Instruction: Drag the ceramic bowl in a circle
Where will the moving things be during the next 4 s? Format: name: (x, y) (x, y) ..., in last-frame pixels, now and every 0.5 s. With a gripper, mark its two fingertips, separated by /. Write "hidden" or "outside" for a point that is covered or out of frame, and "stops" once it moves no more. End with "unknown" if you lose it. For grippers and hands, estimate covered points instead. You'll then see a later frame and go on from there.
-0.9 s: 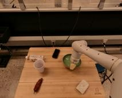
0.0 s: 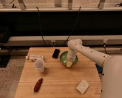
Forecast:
green ceramic bowl: (69, 59) (69, 61) (71, 62) (78, 59) (76, 57) (68, 57) (64, 60) (68, 64) (76, 63)
robot's right gripper: (67, 67)/(67, 66) (67, 69)/(67, 69) (72, 70)/(72, 69) (77, 67)/(77, 66) (73, 63)/(73, 63) (67, 63)/(67, 62) (64, 66)/(63, 66) (69, 73)/(69, 73) (78, 71)/(78, 71)

